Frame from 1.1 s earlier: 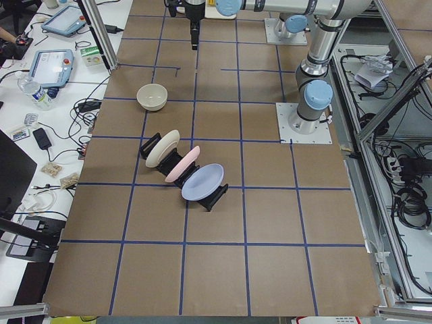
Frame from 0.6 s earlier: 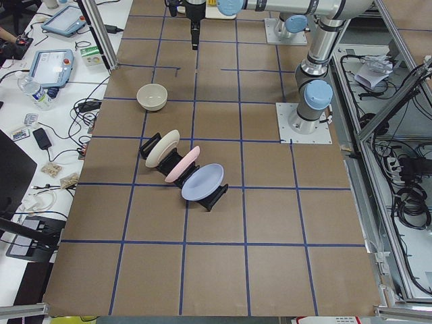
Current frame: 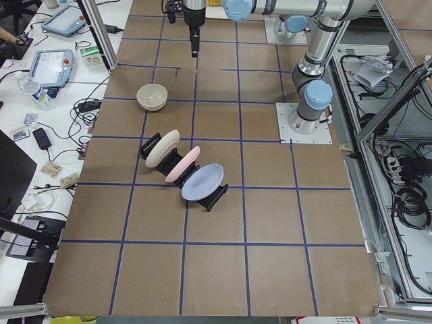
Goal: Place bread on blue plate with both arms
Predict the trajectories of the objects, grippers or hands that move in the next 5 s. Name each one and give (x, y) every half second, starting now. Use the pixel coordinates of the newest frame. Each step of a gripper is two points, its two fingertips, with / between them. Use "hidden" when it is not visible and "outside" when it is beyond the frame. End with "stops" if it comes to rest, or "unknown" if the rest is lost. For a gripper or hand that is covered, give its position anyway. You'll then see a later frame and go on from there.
blue plate: (203, 182) (203, 182) (203, 182) (203, 182) (203, 182) (204, 181) (206, 180) (208, 159) (210, 121) (212, 82) (207, 65)
robot's left gripper: (194, 58)/(193, 44) (198, 93)/(190, 77) (208, 151)/(194, 134) (212, 190)/(198, 175) (214, 196)/(205, 187) (211, 192)/(211, 192) (214, 191)/(214, 191) (225, 184)/(225, 184) (245, 151)/(245, 151) (227, 100)/(227, 100) (200, 66)/(200, 66)
robot's right gripper: outside outside outside outside outside (215, 1)/outside (216, 5)/outside (218, 5)/(218, 2) outside outside outside

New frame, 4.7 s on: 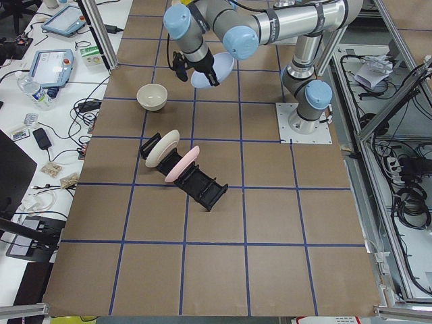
blue plate: (213, 70) (204, 63) (196, 56) (199, 63) (200, 67) stops
yellow ridged bread: hidden hidden hidden hidden (195, 10) (194, 30) (194, 51) (200, 60) (202, 66) (201, 68) (200, 70)
robot's left gripper: (217, 85)/(217, 85) (195, 62)/(195, 62) (196, 68)/(196, 68) (199, 77)/(199, 77) (195, 80)/(196, 74) (187, 69)/(191, 55) (198, 50)/(201, 36) (202, 47)/(205, 33) stops
robot's right gripper: outside outside outside outside (194, 12)/(194, 11) (190, 33)/(191, 32) (193, 55)/(194, 53) (201, 66)/(202, 64) (201, 71)/(202, 69) (197, 70)/(200, 63) (190, 47)/(195, 40)

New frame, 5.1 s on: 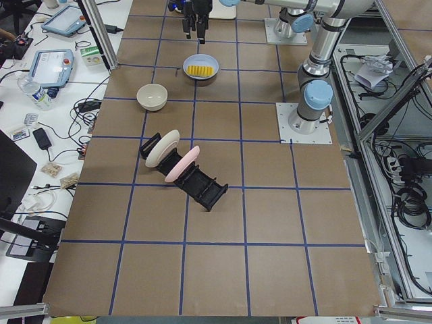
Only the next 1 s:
robot's right gripper: (190, 41)/(195, 34) (197, 6)/outside outside

